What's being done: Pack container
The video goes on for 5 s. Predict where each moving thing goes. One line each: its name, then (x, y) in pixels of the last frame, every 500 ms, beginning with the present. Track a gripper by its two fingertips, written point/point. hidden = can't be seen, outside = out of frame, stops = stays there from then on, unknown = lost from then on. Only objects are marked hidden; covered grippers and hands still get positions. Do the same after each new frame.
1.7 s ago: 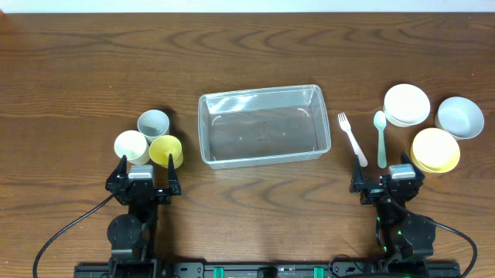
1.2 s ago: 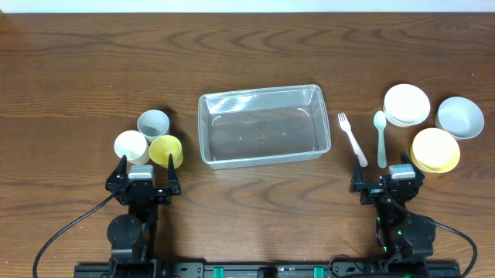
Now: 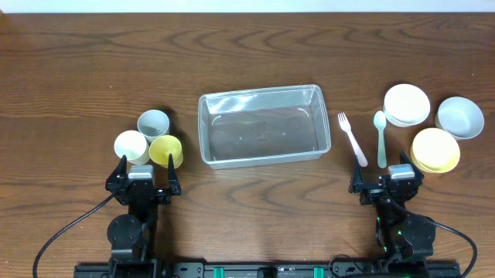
yellow cup: (166, 151) (166, 151) (166, 151) (166, 151) (166, 151) (166, 151) (165, 161) (199, 133) (220, 115) (218, 113) (215, 112)
robot's left gripper: (127, 157)/(169, 156) (129, 165)/(169, 160) (125, 144)/(169, 138) (138, 145)/(179, 139) (158, 152)/(195, 150) (175, 156)/(184, 155) (179, 161)/(180, 161) (215, 102)/(216, 102) (236, 123)/(236, 123) (227, 111)/(229, 112) (216, 112)/(229, 116)
robot's right gripper: (356, 156)/(399, 152) (353, 157)/(395, 154) (360, 138)/(404, 138) (349, 135)/(390, 136) (347, 137)/(387, 139) stops

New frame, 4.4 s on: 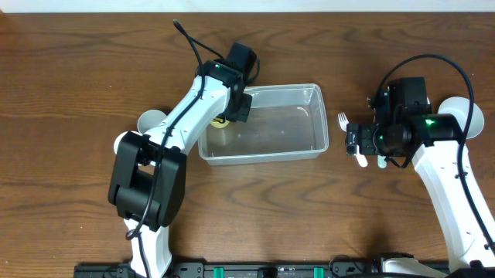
grey cup: (154, 127) (154, 127) (154, 127) (154, 127) (156, 127) (159, 126) hidden hidden (214, 145) stops
robot's left gripper: (229, 113)/(230, 113) (218, 113)/(229, 117) (175, 76)/(200, 80) (156, 112)/(178, 112) (169, 130)/(180, 130) (173, 126)/(174, 126) (208, 103)/(209, 103) (225, 140)/(225, 141) (216, 149)/(231, 154) (188, 100)/(218, 108) (130, 140)/(158, 133)

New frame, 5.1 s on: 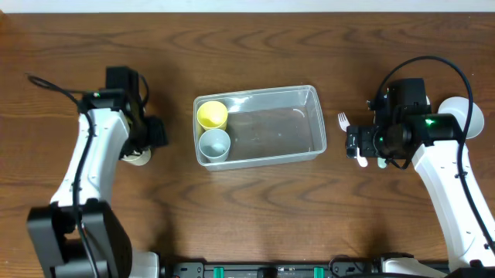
white cup: (132, 148) (137, 151) (138, 156) hidden (247, 114) (238, 110) stops
robot's left gripper: (134, 150)/(160, 142) (150, 156)/(157, 154) (153, 149)/(154, 148) (230, 88)/(230, 88) (260, 118)/(261, 119) (241, 112)/(250, 115) (236, 109)/(254, 116) (158, 91)/(186, 91) (136, 127)/(161, 121) (142, 134)/(166, 128) (141, 134)/(166, 128)
robot's right gripper: (347, 144)/(387, 146) (347, 145)/(387, 147) (347, 145)/(387, 147) (347, 144)/(387, 146) (347, 144)/(387, 146) (347, 144)/(387, 146) (347, 145)/(387, 146) (354, 129)/(395, 131) (389, 96)/(432, 99) (381, 115)/(399, 115) (390, 110)/(390, 110)

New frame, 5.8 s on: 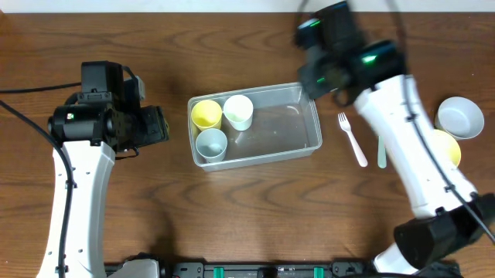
yellow cup: (207, 116) (207, 116) (213, 115) (215, 115) stops
grey cup: (211, 145) (212, 145) (219, 144) (221, 144) stops
white cup: (239, 113) (240, 113) (245, 112) (247, 111) stops
yellow bowl: (436, 151) (436, 151) (436, 151) (436, 151) (436, 151) (436, 154) (432, 158) (403, 124) (309, 94) (295, 115) (295, 115)
clear plastic container: (254, 126) (255, 126) (261, 125) (263, 125) stops
robot's right gripper: (306, 78)/(306, 78) (277, 122)/(277, 122) (277, 125)/(280, 123) (285, 113)/(301, 106) (412, 89)/(444, 102) (407, 141)/(432, 155) (414, 153)/(414, 153) (388, 96)/(388, 96) (294, 107)/(294, 107) (279, 120)/(292, 111) (358, 73)/(392, 71)

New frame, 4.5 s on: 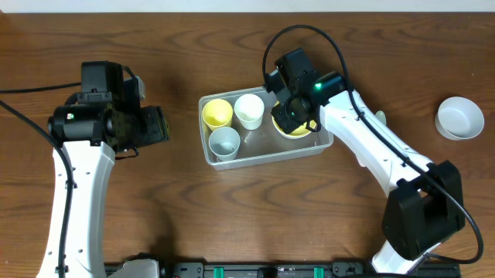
grey bowl: (459, 118) (459, 118) (459, 118) (457, 124) (450, 129) (412, 100) (322, 77) (297, 110) (295, 114) stops
robot's right gripper: (279, 120)/(292, 111) (358, 73)/(392, 71) (439, 95)/(473, 108) (425, 121)/(445, 129) (435, 126)/(435, 126) (401, 75)/(401, 75) (296, 91)/(296, 91) (277, 116)/(291, 107) (342, 85)/(373, 81) (378, 122)/(407, 127) (369, 135)/(396, 141)

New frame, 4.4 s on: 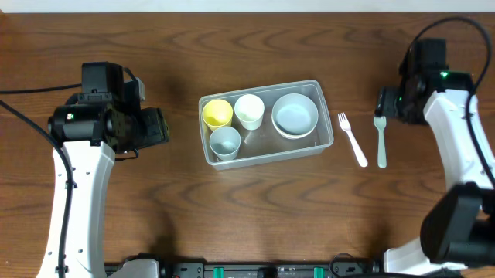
mint green spoon: (381, 139) (381, 139) (381, 139) (381, 139) (377, 117) (335, 101) (282, 135) (277, 149) stops
robot's right gripper: (381, 111)/(412, 116) (370, 135)/(397, 141) (375, 137)/(390, 140) (380, 137)/(385, 138) (383, 127)/(386, 127) (310, 100)/(312, 98) (274, 138)/(274, 133) (276, 125)/(284, 106) (354, 98)/(382, 94) (344, 128)/(366, 125) (343, 139)/(364, 136)

